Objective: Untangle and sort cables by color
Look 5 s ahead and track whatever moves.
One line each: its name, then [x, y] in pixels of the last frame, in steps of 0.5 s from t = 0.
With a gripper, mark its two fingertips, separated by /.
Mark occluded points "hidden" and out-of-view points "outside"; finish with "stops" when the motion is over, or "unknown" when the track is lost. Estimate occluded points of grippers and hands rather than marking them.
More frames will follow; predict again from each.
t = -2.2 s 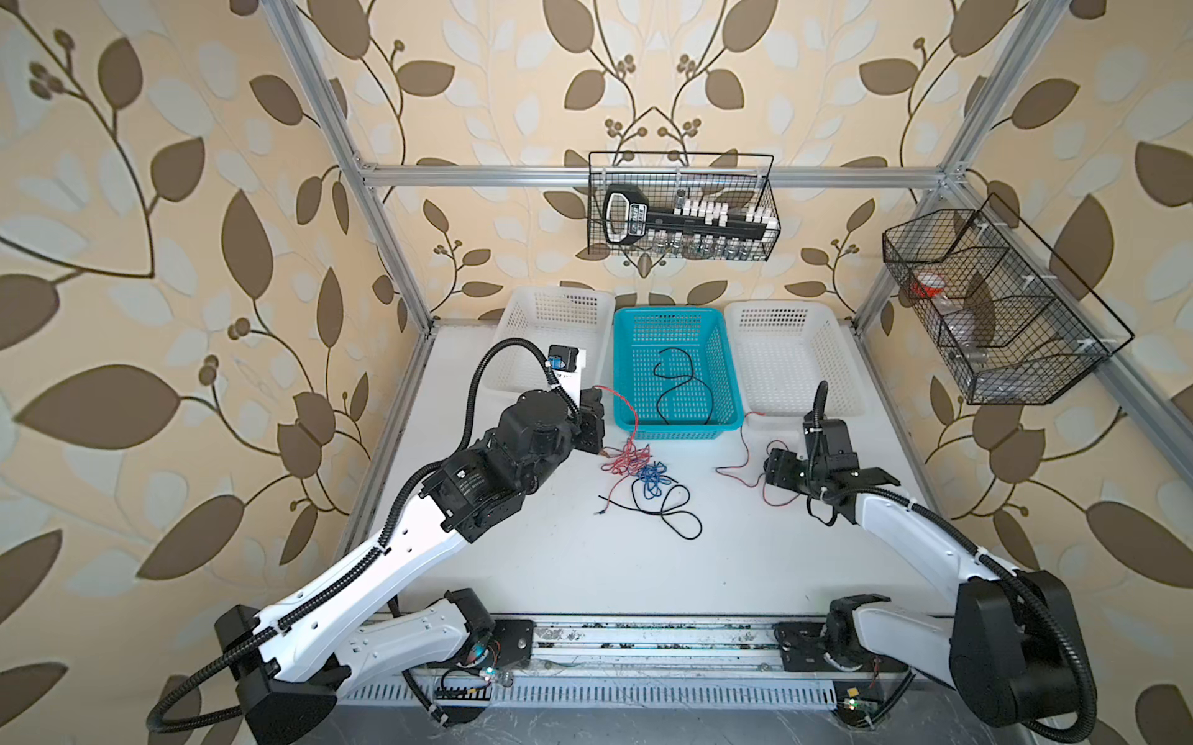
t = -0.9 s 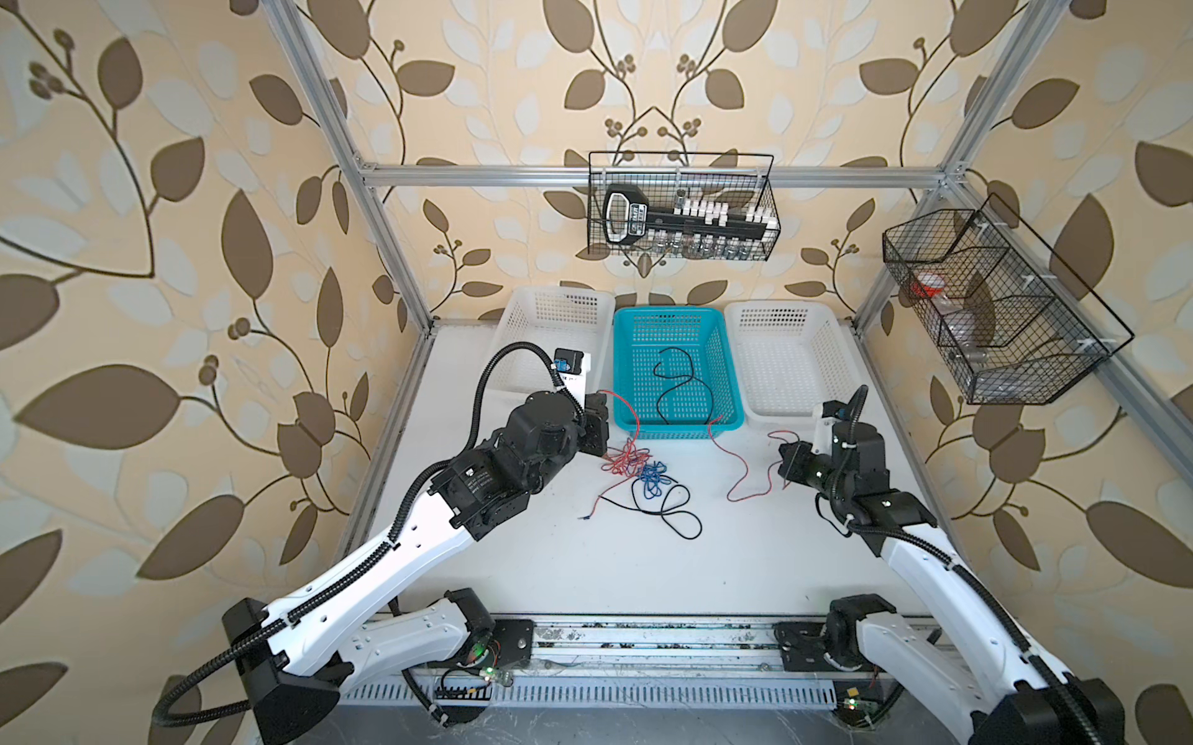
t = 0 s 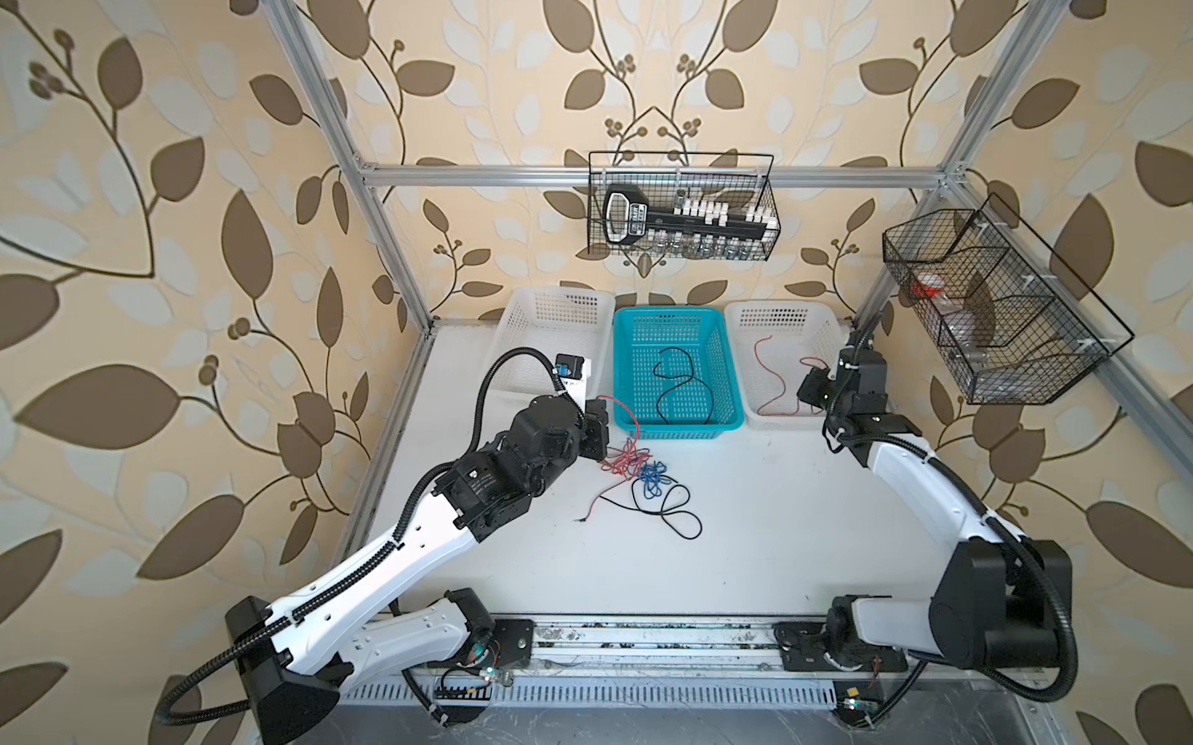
red cable with alligator clip: [615, 449] [615, 451] [617, 452] [619, 453] [630, 441] [632, 441] [644, 439] [660, 438] [663, 455] [665, 461] [672, 460]
robot's left gripper: [603, 404]/[605, 405] [604, 408]/[605, 408] [607, 410]/[608, 411] [613, 407]/[614, 408] [625, 399]/[626, 399] [627, 400]/[628, 400] [625, 399]/[626, 400] [623, 406]/[625, 406] [646, 422]/[648, 422] [670, 425]/[672, 425] [676, 422]/[677, 422]
robot's right gripper: [817, 375]/[818, 375] [801, 369]/[820, 376] [774, 373]/[800, 379] [692, 440]/[718, 429] [649, 491]/[672, 468] [644, 466]/[669, 451] [657, 454]/[657, 453] [689, 431]/[690, 431] [686, 443]/[687, 443] [667, 446]/[667, 446] [666, 431]/[667, 430]

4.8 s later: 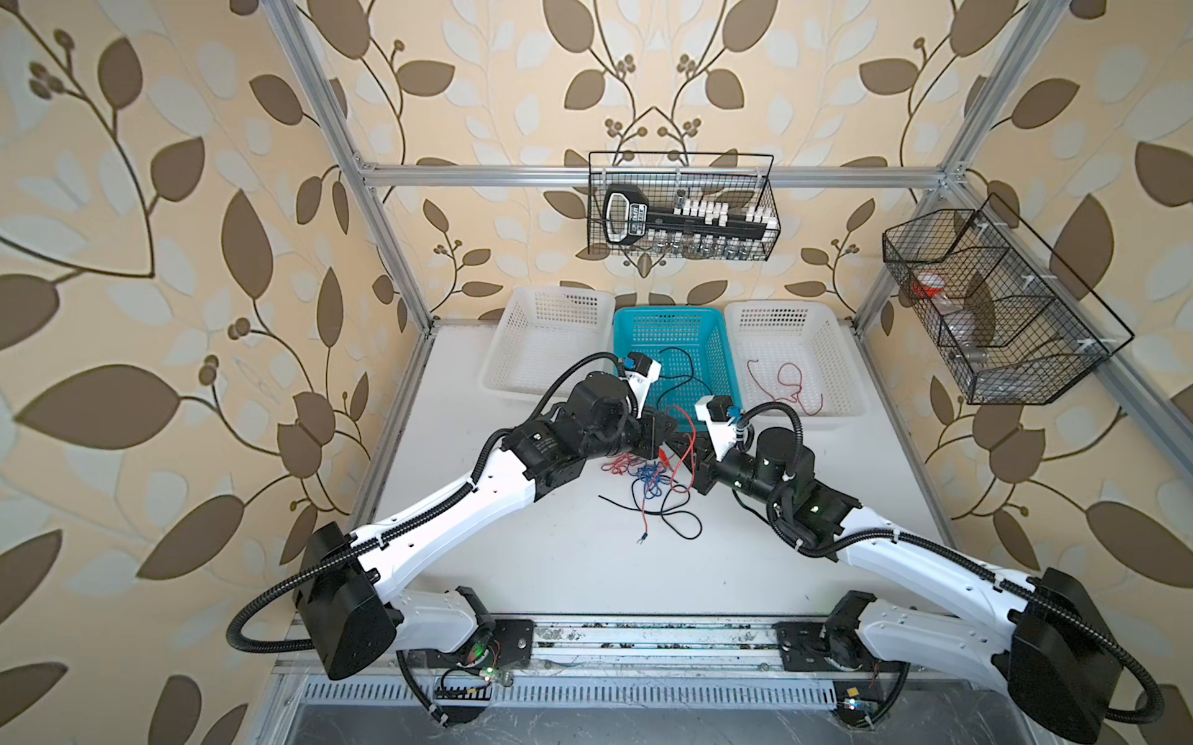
red cable with alligator clip: [669, 462] [679, 457] [689, 446] [726, 397] [769, 368] [792, 345] [780, 348] [766, 382] [782, 380] [788, 380] [794, 380]
robot's left gripper: [675, 424]/[676, 424] [670, 419]/[674, 420] [667, 419]/[671, 420] [636, 409]/[653, 413] [621, 413]/[640, 418] [614, 420]/[642, 427] [608, 427]/[643, 436] [606, 432]/[642, 442] [600, 433]/[636, 442] [593, 437]/[632, 446] [571, 452]/[621, 458]
robot's right gripper: [666, 439]/[668, 437] [671, 423]/[672, 422] [693, 417]/[693, 417] [766, 319]/[766, 319] [844, 274]/[844, 274] [841, 269]/[841, 269] [832, 268]/[833, 268] [797, 349]/[798, 350] [836, 366]/[839, 367] [809, 374]/[836, 384] [745, 391]/[779, 392]

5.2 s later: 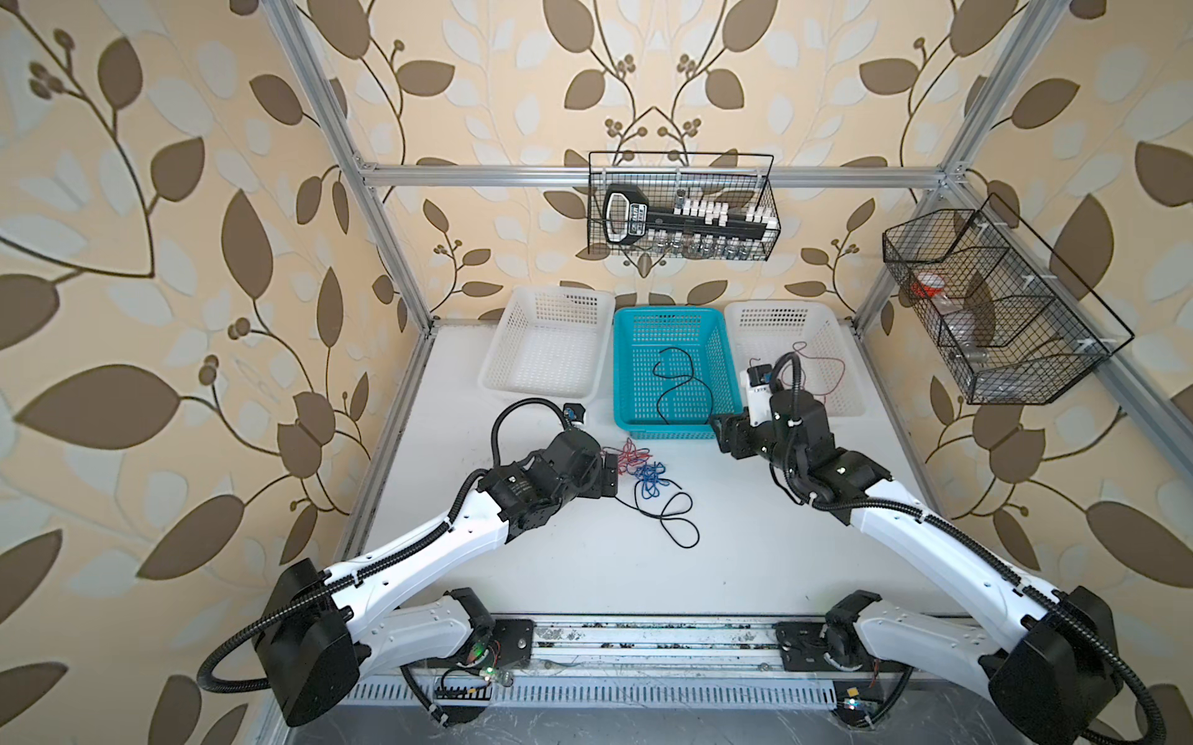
blue cable: [652, 479] [652, 479] [652, 479] [652, 479] [657, 482] [662, 494] stops
robot's left gripper: [566, 461]/[615, 465] [568, 471]/[610, 469] [581, 461]/[616, 457] [591, 457]/[617, 453] [597, 457]/[612, 454] [600, 454]/[606, 453] [596, 446]/[599, 445] [589, 434]/[592, 433] stops
robot's right gripper: [711, 418]/[742, 412] [672, 469]/[701, 454] [674, 473]/[703, 459] [675, 476]/[704, 462] [674, 477]/[703, 463] [673, 479]/[702, 465] [670, 483]/[698, 469] [638, 491]/[661, 472] [605, 483]/[625, 465] [614, 475]/[614, 475] [628, 477]/[628, 476]

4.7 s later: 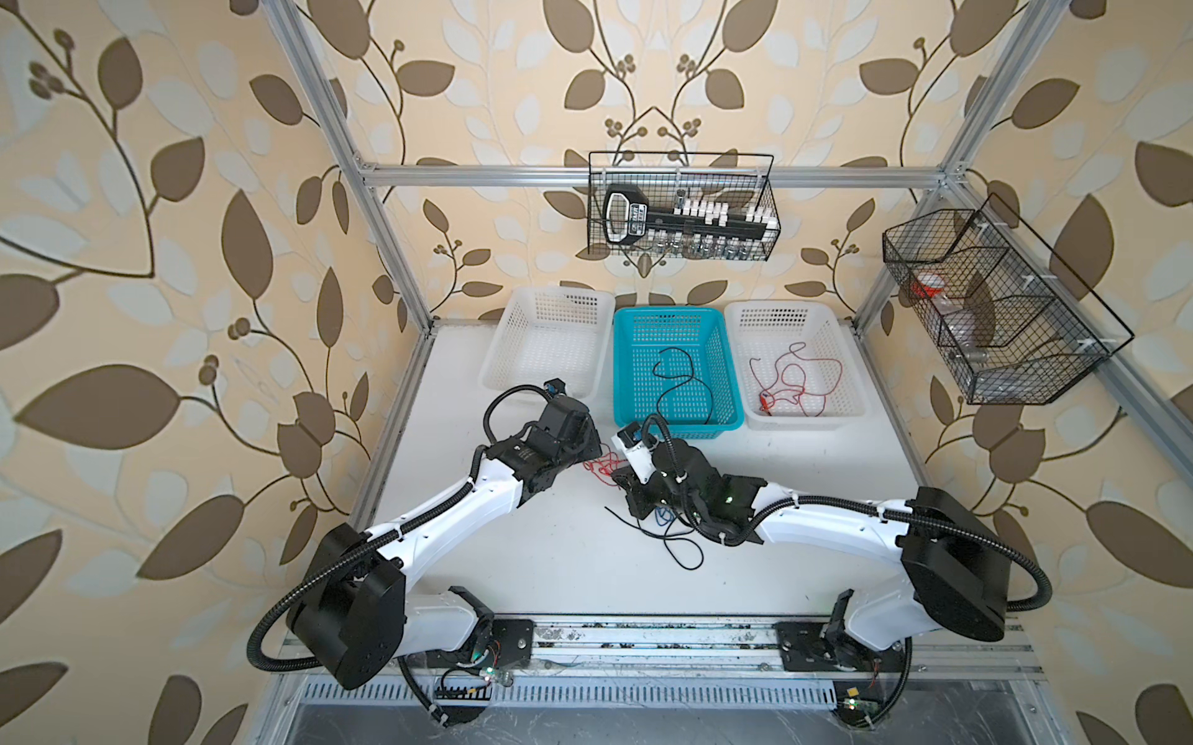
bunched red cable: [606, 466] [618, 463] [621, 459] [611, 463] [621, 456] [642, 440] [704, 405] [776, 378] [782, 387] stops
robot's left gripper: [587, 436]/[590, 435] [589, 436]/[592, 435] [585, 431]/[588, 430] [588, 432]/[591, 431] [609, 418]/[612, 418] [606, 422]/[620, 419] [579, 421]/[624, 413] [577, 430]/[622, 422] [573, 443]/[618, 436] [574, 449]/[619, 443] [582, 481]/[623, 476]
robot's right gripper: [614, 475]/[614, 475] [653, 469]/[653, 468] [697, 451]/[697, 450] [683, 465]/[693, 456] [650, 480]/[664, 464] [659, 459]/[659, 458] [732, 414]/[733, 414] [801, 391]/[801, 391] [799, 402]/[809, 406] [774, 386]/[791, 389] [707, 457]/[723, 452]

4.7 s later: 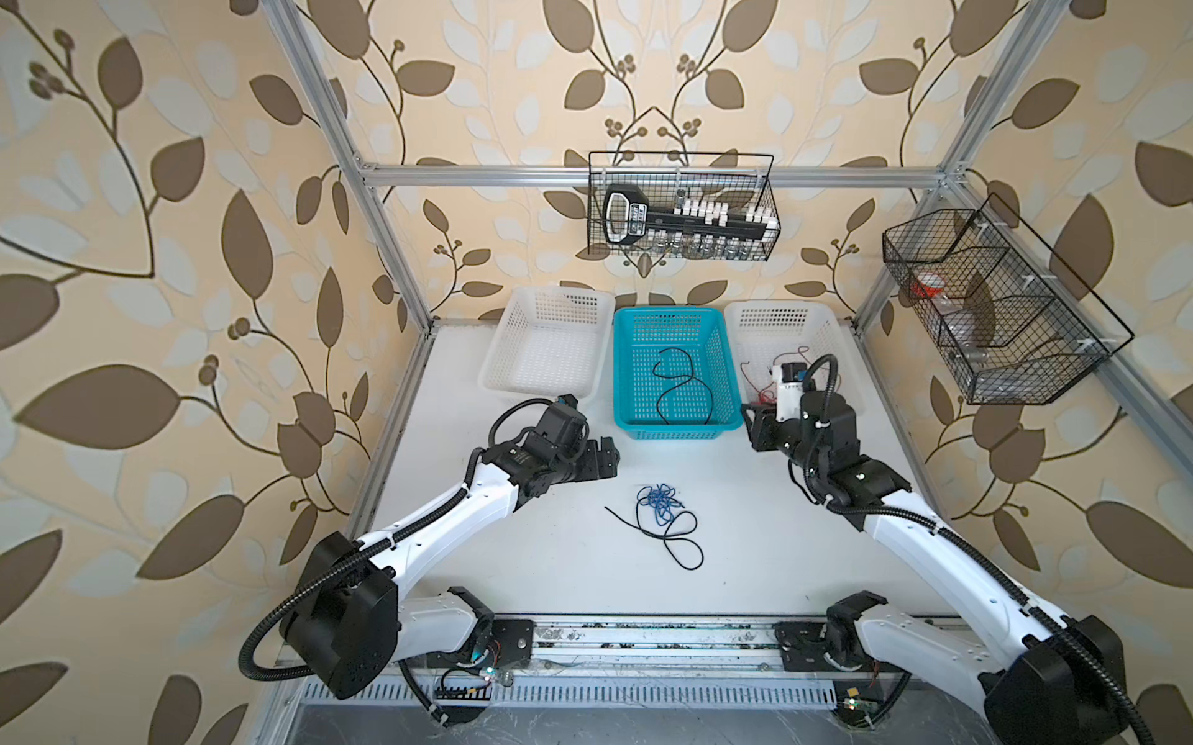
blue cable: [656, 503] [656, 503] [656, 503] [656, 503] [656, 503] [657, 492] [658, 481] [657, 470] [656, 462] stops
blue cable: [664, 501] [664, 501] [664, 501] [664, 501] [664, 501] [664, 491] [665, 481] [665, 470] [665, 462] stops
robot's left gripper: [574, 463]/[618, 457] [598, 491]/[637, 488] [620, 493]/[645, 491] [628, 490]/[645, 489] [634, 494]/[649, 493] [643, 489]/[646, 489] [642, 486]/[643, 486] [644, 464]/[645, 464] [640, 456]/[641, 456] [643, 449]/[645, 449] [648, 448]/[649, 448]
robot's right gripper: [742, 408]/[759, 407] [704, 474]/[720, 468] [713, 474]/[730, 469] [713, 477]/[730, 472] [712, 477]/[729, 472] [713, 476]/[730, 471] [715, 478]/[732, 474] [718, 475]/[734, 471] [713, 472]/[731, 465] [676, 476]/[692, 466] [675, 458]/[681, 454]

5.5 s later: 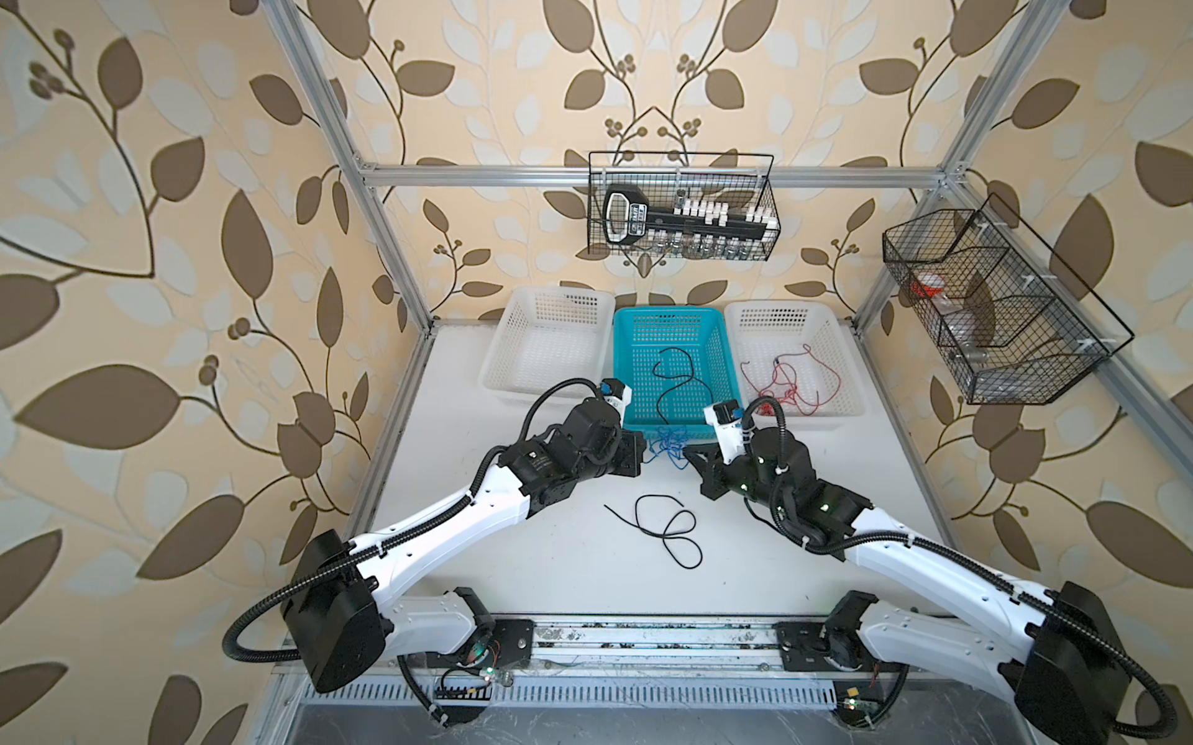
blue cable: [660, 447] [656, 441] [611, 445] [590, 407] [563, 371] [554, 374] [564, 382] [554, 387] [545, 387] stops
blue cable: [675, 447] [714, 451] [746, 449] [740, 452] [734, 455] [726, 462] [725, 466] [723, 467] [722, 468] [720, 469] [701, 468]
robot's left gripper: [642, 444]/[643, 444] [609, 439]/[610, 439] [567, 437]/[568, 437] [561, 423]/[563, 423] [520, 365]/[521, 364] [525, 373]/[526, 373] [532, 383]/[538, 380] [538, 391]/[563, 378] [530, 385]/[568, 367] [524, 368]/[564, 351] [573, 421]/[614, 413]
robot's right gripper: [685, 451]/[685, 450] [729, 452]/[729, 452] [752, 455]/[752, 455] [747, 458]/[747, 458] [740, 461]/[741, 461] [733, 469]/[733, 468] [731, 471]/[732, 471] [732, 475]/[732, 475] [731, 475]/[732, 474] [729, 476]/[729, 476] [710, 473]/[710, 473]

